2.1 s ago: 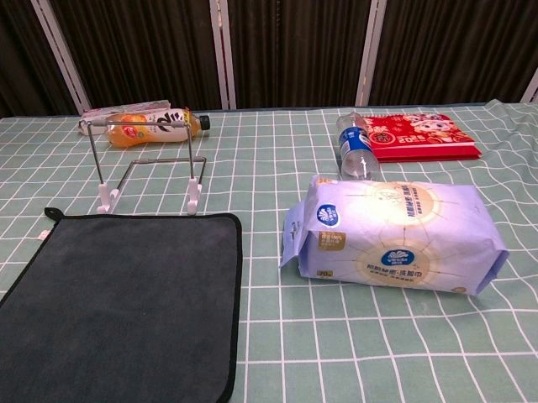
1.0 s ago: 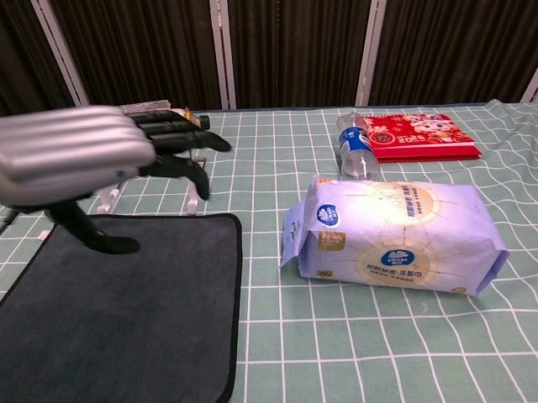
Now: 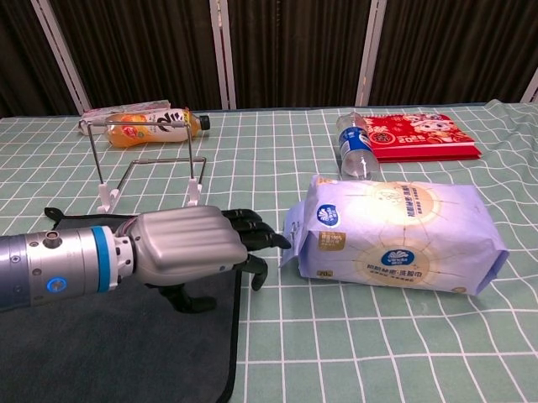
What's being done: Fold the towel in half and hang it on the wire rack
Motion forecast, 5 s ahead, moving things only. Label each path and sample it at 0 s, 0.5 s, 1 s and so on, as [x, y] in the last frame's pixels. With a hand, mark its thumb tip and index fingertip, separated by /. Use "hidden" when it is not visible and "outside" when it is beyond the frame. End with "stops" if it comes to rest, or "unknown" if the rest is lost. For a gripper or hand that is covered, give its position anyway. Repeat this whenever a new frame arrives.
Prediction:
grey and blue towel: [119, 307] [119, 307] [119, 307] [119, 307] [116, 307] [111, 308] [98, 308] [77, 308] [63, 307] [58, 307] [56, 306]
five-fingered robot hand: [214, 303]/[256, 288] [220, 308]/[257, 293] [222, 308]/[256, 294] [220, 305]/[247, 294] [218, 299]/[227, 296] [205, 292]/[212, 291] [162, 285]/[171, 283] [86, 283]/[97, 279] [33, 285]/[43, 281] [7, 288]/[16, 283] [0, 287]/[3, 283]

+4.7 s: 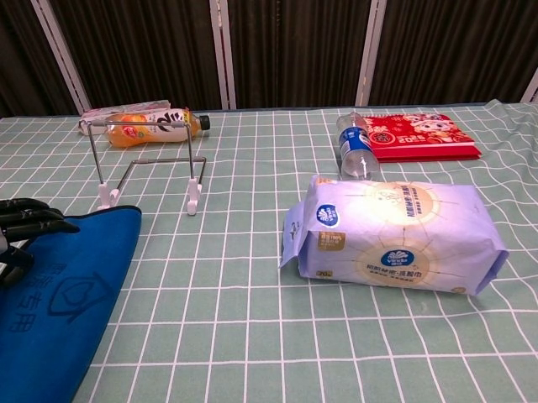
five-fingered robot hand: [0, 287]/[5, 283] [0, 287]/[1, 283] [0, 250]/[26, 227] [18, 220]/[59, 184] [91, 217]/[118, 192] [108, 222]/[130, 200] [107, 230]/[123, 209] [110, 232]/[122, 211] [112, 232]/[120, 213] [108, 236]/[106, 220] [97, 228]/[90, 213]

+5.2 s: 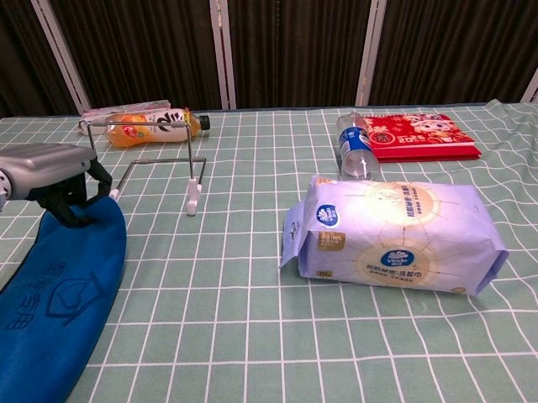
grey and blue towel: [58, 301] [77, 233] [103, 152] [121, 107] [130, 107] [138, 124] [140, 140] [140, 152] [139, 158] stops
five-fingered robot hand: [91, 221]/[84, 207] [66, 141]/[57, 121] [73, 67]/[64, 42] [97, 23]/[88, 3] [126, 22]/[123, 5] [152, 54]/[156, 33] [164, 97]/[173, 79] [162, 118]/[184, 93] [152, 104]/[180, 48] [145, 81]/[162, 8] outside

